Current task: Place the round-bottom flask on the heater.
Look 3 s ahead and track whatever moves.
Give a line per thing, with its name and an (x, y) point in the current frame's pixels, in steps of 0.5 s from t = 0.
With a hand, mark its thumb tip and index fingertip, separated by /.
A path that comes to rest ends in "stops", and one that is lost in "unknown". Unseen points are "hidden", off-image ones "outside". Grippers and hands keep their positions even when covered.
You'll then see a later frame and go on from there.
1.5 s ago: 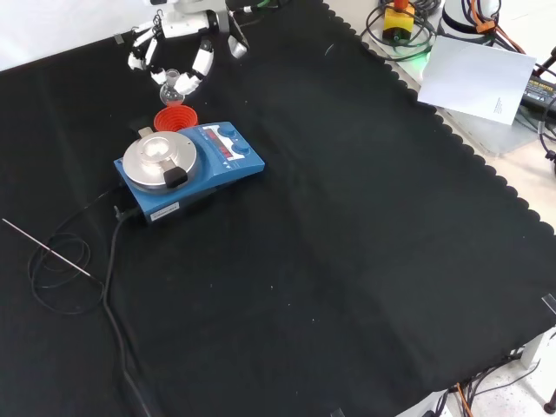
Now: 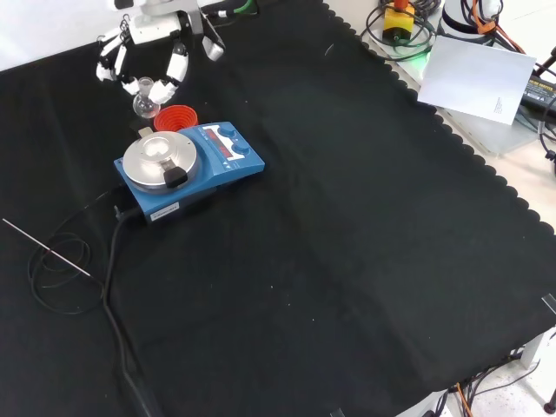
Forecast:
clear round-bottom flask: (146, 100) (146, 114) (146, 128) (149, 138) (154, 145) stops
white five-fingered robot hand: (154, 98)/(136, 92) (154, 112)/(136, 107) (154, 126)/(135, 122) (156, 133)/(137, 130) (150, 131)/(142, 129) (149, 129)/(142, 125) (150, 125)/(139, 121)

